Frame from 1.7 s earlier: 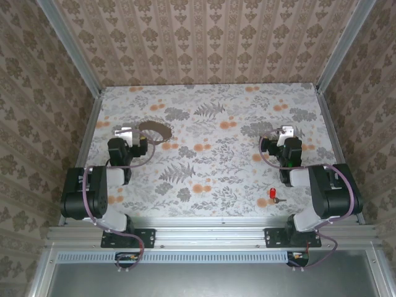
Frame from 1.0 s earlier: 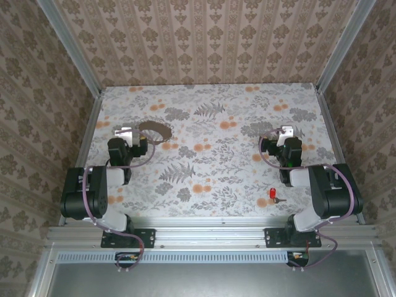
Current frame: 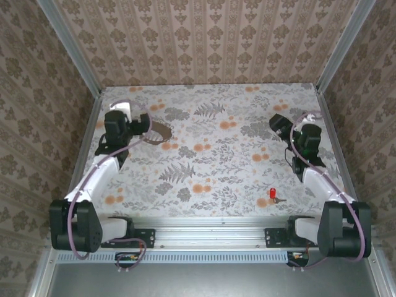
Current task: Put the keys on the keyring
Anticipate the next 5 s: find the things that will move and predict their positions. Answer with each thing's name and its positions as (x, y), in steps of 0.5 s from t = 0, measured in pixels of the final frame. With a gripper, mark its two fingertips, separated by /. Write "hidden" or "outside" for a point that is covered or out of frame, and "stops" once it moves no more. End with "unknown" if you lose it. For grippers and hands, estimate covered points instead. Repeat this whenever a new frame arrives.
metal key organizer plate with rings: (155, 132) (155, 132) (156, 132) (160, 133) (172, 142) (174, 147) stops
robot's left gripper: (121, 117)/(144, 115) (154, 133)/(173, 131) (161, 132)/(179, 130) (168, 137)/(186, 136) (184, 150)/(203, 151) (181, 142)/(203, 139) (134, 149)/(154, 138) (125, 153)/(143, 141) stops
robot's right gripper: (274, 116)/(286, 125) (233, 141)/(246, 145) (235, 148)/(249, 153) (236, 146)/(250, 150) (237, 144)/(252, 149) (237, 154)/(250, 157) (199, 154)/(208, 154) (176, 157)/(181, 156) (177, 157)/(182, 155) (180, 156)/(185, 155) (178, 152)/(182, 151)

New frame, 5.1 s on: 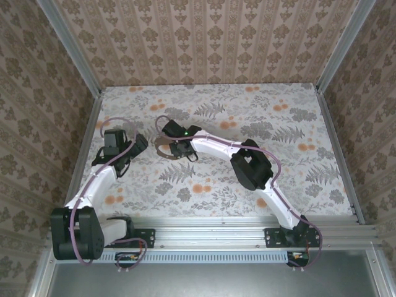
metal key organizer plate with rings: (171, 148) (171, 148) (171, 148) (171, 148) (177, 147) (191, 146) (200, 145) (198, 145) (197, 143) (207, 147) (212, 149)
robot's left gripper: (125, 154)/(142, 142) (125, 154)/(142, 141) (126, 154)/(142, 142) (126, 154)/(143, 142) (129, 152)/(146, 140) (147, 135)/(167, 128) (155, 131)/(175, 125) (164, 126)/(185, 123) (178, 149)/(194, 149) (193, 159)/(209, 161) (175, 138)/(190, 138)
robot's right gripper: (179, 153)/(183, 151) (178, 155)/(184, 153) (180, 154)/(185, 152) (183, 155)/(186, 153) (187, 150)/(188, 150) (207, 134)/(207, 134) (208, 141)/(209, 141) (206, 142)/(207, 142) (205, 142)/(205, 142) (207, 136)/(207, 136) (214, 131)/(214, 131)

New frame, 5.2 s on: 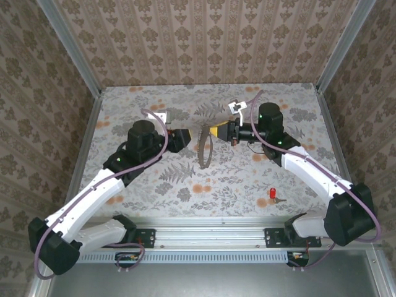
metal key organizer plate with rings: (205, 147) (207, 156) (207, 158) (196, 169) (200, 177) (203, 179) stops
robot's left gripper: (182, 132)/(190, 132) (199, 131)/(208, 132) (188, 136)/(199, 137) (179, 139)/(192, 139) (182, 140)/(195, 141) (185, 141)/(197, 141) stops
robot's right gripper: (211, 130)/(211, 130) (211, 132)/(211, 132) (210, 138)/(210, 138) (205, 150)/(205, 150) (216, 164)/(216, 164) (218, 169)/(222, 169) (223, 170)/(229, 169) (222, 172)/(228, 172) (217, 170)/(223, 170) (217, 173)/(224, 172) (220, 174)/(226, 172)

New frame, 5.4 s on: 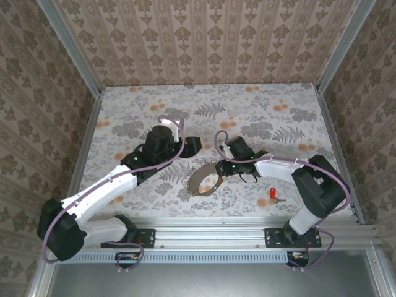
robot's left gripper: (187, 140)/(200, 140) (187, 140)/(200, 140) (187, 140)/(200, 141) (187, 141)/(200, 141) (187, 141)/(200, 141) (189, 145)/(201, 146) (212, 159)/(219, 162) (218, 166)/(224, 168) stops
robot's right gripper: (217, 170)/(224, 168) (218, 171)/(224, 170) (219, 172)/(223, 171) (219, 172)/(222, 171) (220, 171)/(220, 170) (225, 168)/(230, 168) (240, 158)/(248, 161) stops

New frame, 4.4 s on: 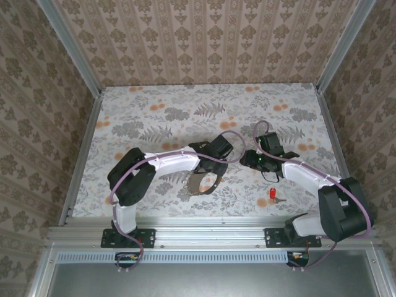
metal key organizer plate with rings: (204, 178) (205, 178) (205, 179) (205, 179) (205, 179) (205, 179) (205, 179) (205, 179) (205, 176) (203, 170) (207, 163)
robot's left gripper: (217, 166)/(223, 169) (217, 167)/(222, 169) (217, 168)/(221, 170) (218, 168)/(219, 168) (215, 164)/(215, 164) (198, 157)/(204, 158) (196, 157)/(202, 158) (196, 158)/(202, 159) (197, 157)/(203, 158) (196, 156)/(202, 157) (188, 135)/(201, 136)
robot's right gripper: (242, 160)/(251, 162) (242, 160)/(251, 163) (241, 160)/(250, 163) (241, 159)/(249, 162) (230, 161)/(238, 163) (223, 172)/(229, 172) (221, 172)/(226, 172) (220, 168)/(224, 168) (221, 169)/(223, 169) (221, 163)/(221, 163) (218, 150)/(219, 150)

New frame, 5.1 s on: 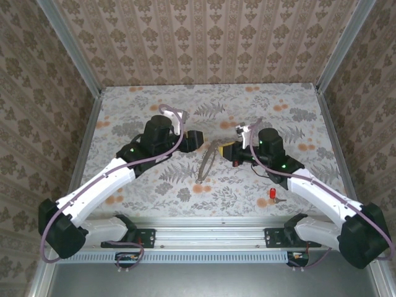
metal key organizer plate with rings: (208, 161) (215, 156) (217, 157) (219, 157) (222, 158) (224, 157) (223, 158) (222, 161) (223, 163) (218, 166) (220, 166)
robot's left gripper: (190, 135)/(202, 136) (209, 136)/(215, 138) (213, 136)/(219, 138) (218, 138)/(221, 140) (220, 140)/(220, 140) (216, 143)/(217, 143) (219, 144)/(220, 145) (222, 146)/(222, 147) stops
robot's right gripper: (219, 148)/(219, 148) (219, 142)/(219, 142) (219, 142)/(219, 142) (220, 139)/(221, 139) (224, 136)/(226, 135) (232, 133)/(236, 132) (230, 139)/(232, 137) (227, 143)/(229, 141) (224, 147)/(225, 146) stops

